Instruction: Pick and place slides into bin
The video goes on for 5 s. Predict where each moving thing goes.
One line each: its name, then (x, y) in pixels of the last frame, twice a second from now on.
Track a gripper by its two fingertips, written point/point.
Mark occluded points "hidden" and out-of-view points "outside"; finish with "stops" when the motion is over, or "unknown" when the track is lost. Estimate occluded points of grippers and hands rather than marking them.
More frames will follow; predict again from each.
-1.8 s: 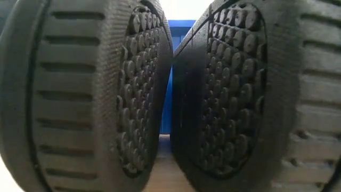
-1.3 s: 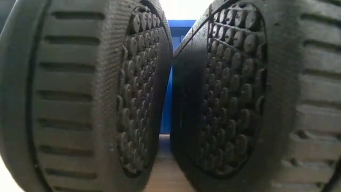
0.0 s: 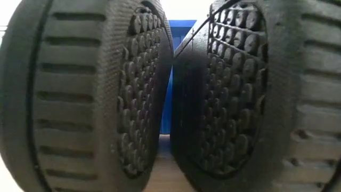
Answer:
black slide sandal: (86, 95) (86, 95) (86, 95) (86, 95) (86, 95) (86, 95) (86, 95) (81, 95) (74, 95) hidden hidden
black slide sandal: (258, 97) (258, 97) (258, 97) (258, 97) (258, 97) (258, 97) (258, 97) (258, 97) (242, 97) (200, 96) (158, 95)

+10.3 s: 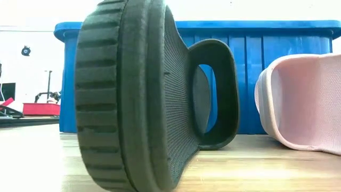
black slide sandal: (149, 95) (149, 95) (149, 95) (149, 95) (160, 95) (171, 95) (177, 95) hidden hidden hidden hidden
right gripper: outside outside (250, 7)/(249, 28) (237, 29)/(232, 55) (227, 54)/(234, 65) (220, 72)/(232, 73) (217, 75)/(227, 77) outside outside outside outside

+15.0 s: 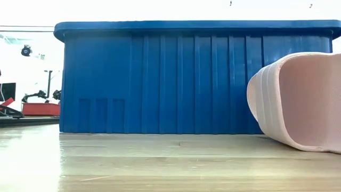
pink slide sandal: (299, 101) (299, 101) (299, 101) (299, 101) (299, 101) (299, 101) (299, 101) (299, 101) (299, 101) (303, 99) (304, 82)
left gripper: outside outside outside outside outside outside outside (259, 59)/(312, 43) (252, 79)/(300, 81) (258, 90)/(280, 91) (266, 87)/(272, 88)

